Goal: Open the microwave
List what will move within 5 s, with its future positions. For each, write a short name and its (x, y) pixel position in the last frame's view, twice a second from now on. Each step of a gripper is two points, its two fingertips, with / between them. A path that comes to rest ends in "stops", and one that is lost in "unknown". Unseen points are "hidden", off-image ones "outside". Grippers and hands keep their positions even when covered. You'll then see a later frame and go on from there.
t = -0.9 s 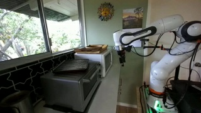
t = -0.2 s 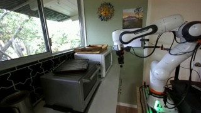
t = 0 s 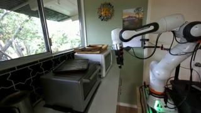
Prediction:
grey toaster oven door: (90, 84) (90, 84) (90, 84) (90, 84) (91, 84) (91, 84) (93, 84) (94, 85) (96, 86) (97, 87) (98, 89)
gripper: (122, 65)/(120, 68) (119, 67)/(113, 69) (108, 70)/(99, 68) (103, 71)/(93, 69) (103, 72)/(94, 69) (108, 74)/(99, 73) (112, 73)/(102, 72) (113, 74)/(103, 72) (117, 76)/(107, 73) (118, 76)/(108, 74) (121, 77)/(111, 75)

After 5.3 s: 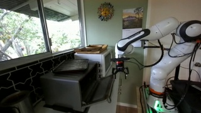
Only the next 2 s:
grey toaster oven door: (100, 91) (101, 95) stops
gripper: (125, 79)/(116, 79) (126, 79)/(117, 79) (127, 70)/(117, 70) (128, 64)/(118, 64) (126, 61)/(118, 62)

